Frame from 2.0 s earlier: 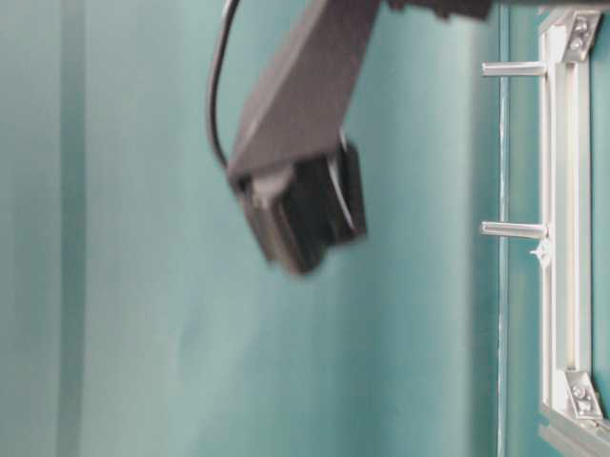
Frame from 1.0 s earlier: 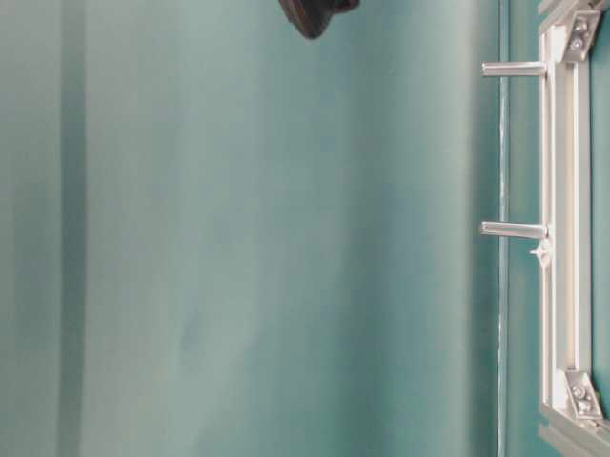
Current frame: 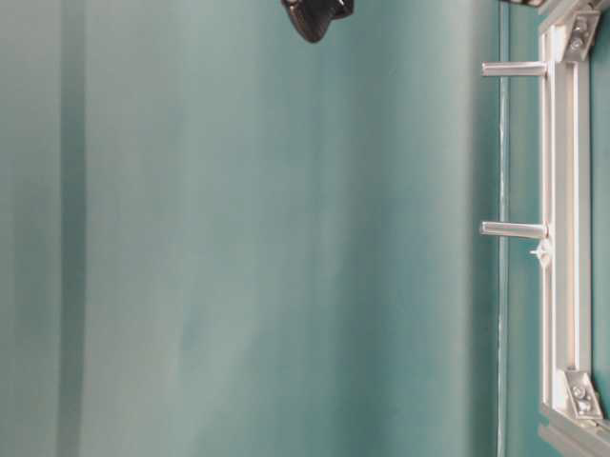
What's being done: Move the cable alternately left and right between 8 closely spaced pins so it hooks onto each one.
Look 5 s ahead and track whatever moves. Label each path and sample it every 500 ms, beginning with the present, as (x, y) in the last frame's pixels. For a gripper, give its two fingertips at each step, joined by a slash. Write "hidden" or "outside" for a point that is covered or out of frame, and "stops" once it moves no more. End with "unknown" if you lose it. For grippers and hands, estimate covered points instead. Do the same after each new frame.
robot's right gripper: outside outside outside outside (584, 87)/(587, 60) (587, 179)/(592, 150) outside outside outside outside outside

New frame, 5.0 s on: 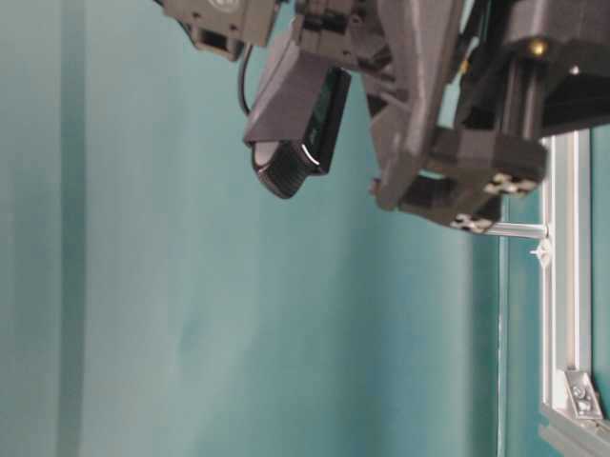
robot's right gripper: outside outside outside outside outside outside outside outside outside outside (580, 339)/(581, 307)

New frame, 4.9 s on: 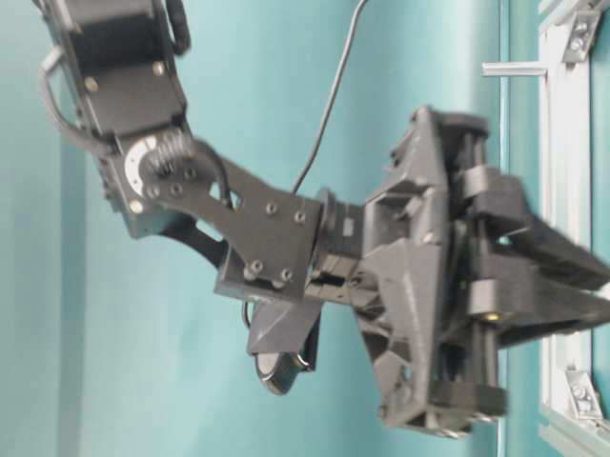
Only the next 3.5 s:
white flat cable: (605, 290) (582, 350) (600, 435) hidden hidden hidden hidden hidden
robot's right gripper: (595, 333)/(595, 300) (538, 397)/(543, 367) outside/(599, 454) outside outside outside outside outside

